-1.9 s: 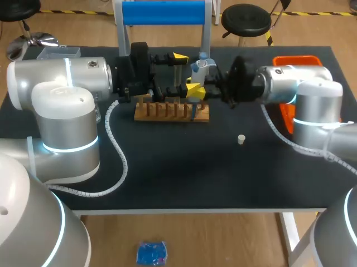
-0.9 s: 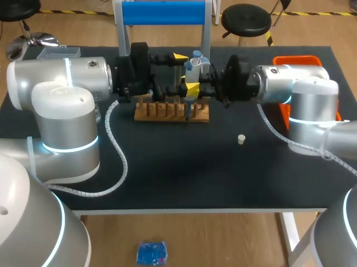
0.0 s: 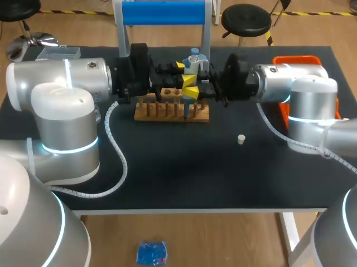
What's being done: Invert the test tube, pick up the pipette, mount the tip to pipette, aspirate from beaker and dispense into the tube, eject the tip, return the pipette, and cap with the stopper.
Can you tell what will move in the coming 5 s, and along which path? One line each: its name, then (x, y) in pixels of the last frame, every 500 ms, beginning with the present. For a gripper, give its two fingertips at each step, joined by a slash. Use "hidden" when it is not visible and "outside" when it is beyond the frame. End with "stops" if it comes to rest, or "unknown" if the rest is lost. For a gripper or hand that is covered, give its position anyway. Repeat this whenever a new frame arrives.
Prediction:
white and blue pipette: (191, 78) (191, 78) (191, 78) (191, 78) (191, 78) (191, 78) (183, 74) (162, 63) (147, 55) (133, 47) (123, 39)
robot's left gripper: (192, 69)/(195, 75) (192, 69)/(195, 75) (192, 69)/(195, 75) (192, 69)/(195, 75) (192, 69)/(195, 75) (192, 69)/(195, 75) (192, 68)/(195, 75) (169, 55)/(172, 61) (132, 42)/(135, 47) (124, 33)/(128, 38) (125, 34)/(128, 38)
robot's right gripper: (180, 89)/(177, 79) (196, 94)/(189, 71) (226, 63)/(224, 42) (207, 42)/(210, 23) (195, 34)/(201, 16) (194, 30)/(200, 13) stops

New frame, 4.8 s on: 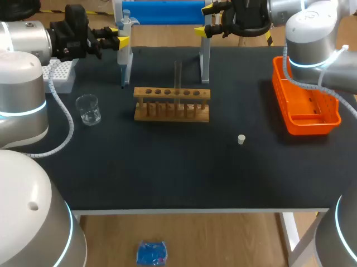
white and blue pipette: (125, 43) (120, 34) (123, 25) (129, 20) (133, 17) (136, 16) hidden hidden hidden hidden hidden
robot's left gripper: (124, 34)/(128, 38) (118, 27)/(123, 31) (122, 14)/(127, 17) (128, 9)/(135, 11) (132, 6)/(138, 8) (133, 8)/(140, 9) (133, 8)/(139, 9) (132, 9)/(139, 10) (129, 8)/(136, 9) (129, 9)/(136, 9) (130, 12)/(137, 12)

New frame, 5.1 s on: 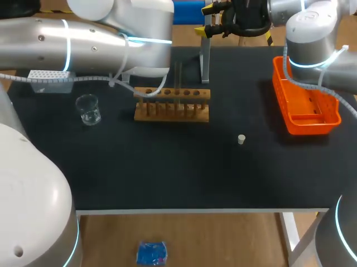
robot's left gripper: (130, 13)/(137, 13) (129, 15)/(142, 16) (126, 10)/(146, 12) outside/(149, 1) outside/(144, 11) (133, 22)/(145, 43) (142, 41)/(152, 58) (150, 48)/(163, 65) (153, 55)/(168, 71) (160, 58)/(175, 74) (160, 58)/(175, 74)

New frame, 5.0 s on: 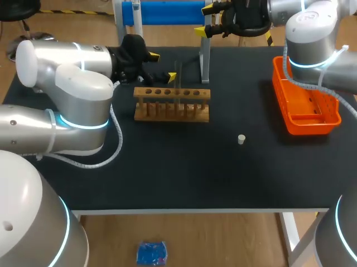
robot's right gripper: (194, 31)/(200, 13) (208, 46)/(214, 29) (250, 94)/(254, 76) (262, 128)/(265, 106) (255, 145)/(261, 124) (247, 146)/(253, 125) (247, 142)/(251, 123) (247, 142)/(251, 123) (242, 142)/(246, 122) (239, 146)/(242, 126) (237, 148)/(239, 130)

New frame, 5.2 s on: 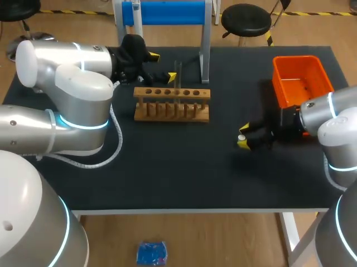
small white stopper: (241, 139) (241, 139) (241, 139) (240, 137) (240, 122) (241, 103) (246, 100) (234, 86) (201, 60) (184, 53) (178, 54)
robot's right gripper: (237, 145)/(239, 133) (236, 144)/(238, 135) (237, 143)/(238, 135) (237, 140)/(238, 137) (237, 128)/(237, 124) (238, 104)/(238, 100) (242, 103)/(243, 99) (231, 88)/(232, 83) (194, 57)/(195, 53) (175, 55)/(175, 51) (174, 57)/(175, 53)

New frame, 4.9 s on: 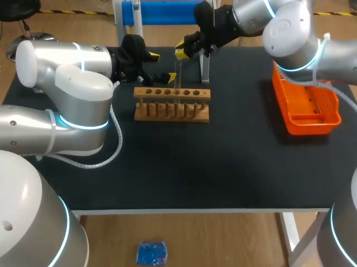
small white stopper: (178, 53) (178, 56) (177, 58) (177, 59) (177, 60) stops
robot's right gripper: (175, 56)/(175, 52) (174, 58)/(174, 54) (173, 60)/(173, 56) (173, 62)/(173, 58) (173, 63)/(173, 59) (172, 66)/(174, 51) (174, 63)/(175, 44) (175, 57)/(175, 48) (174, 53)/(174, 53) (173, 57)/(173, 57) (173, 58)/(173, 58)

